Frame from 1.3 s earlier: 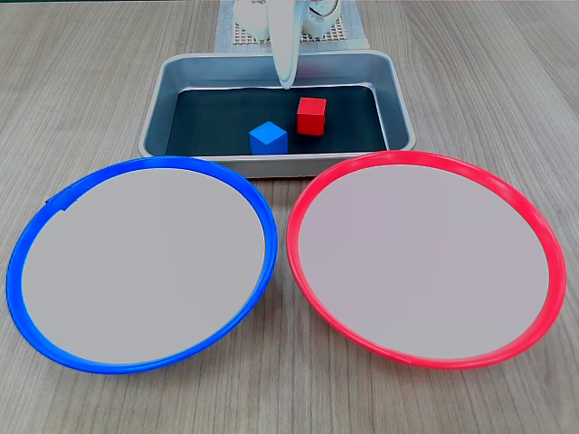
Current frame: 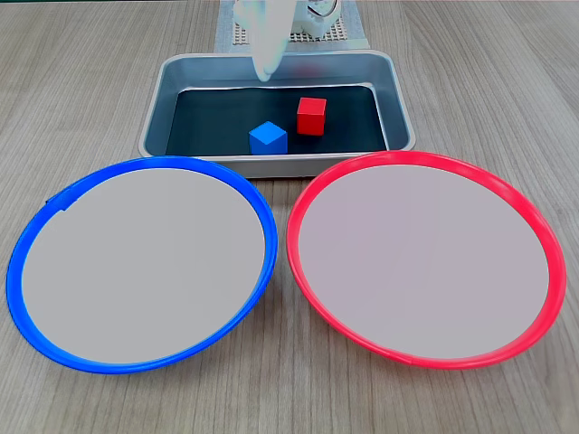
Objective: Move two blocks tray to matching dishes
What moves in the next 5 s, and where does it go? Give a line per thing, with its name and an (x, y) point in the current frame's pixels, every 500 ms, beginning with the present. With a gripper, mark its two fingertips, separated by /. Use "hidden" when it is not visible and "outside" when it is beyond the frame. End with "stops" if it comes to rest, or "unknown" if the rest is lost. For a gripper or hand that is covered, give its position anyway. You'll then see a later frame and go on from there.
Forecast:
blue cube: (268, 141) (259, 130) (250, 119) (196, 212) (161, 286) (161, 292) stops
red cube: (311, 117) (311, 117) (311, 117) (311, 117) (311, 117) (311, 117) (317, 108) (343, 131) (387, 225) (422, 299) (422, 299)
white robot gripper: (262, 77)/(265, 80) (247, 95)/(262, 102) (232, 114)/(258, 124) (165, 187)/(202, 197) (204, 126)/(232, 130) (271, 82)/(308, 85) (293, 107)/(341, 111) (310, 98)/(342, 101) (321, 82)/(337, 85) (326, 71)/(329, 73) (305, 77)/(307, 81)

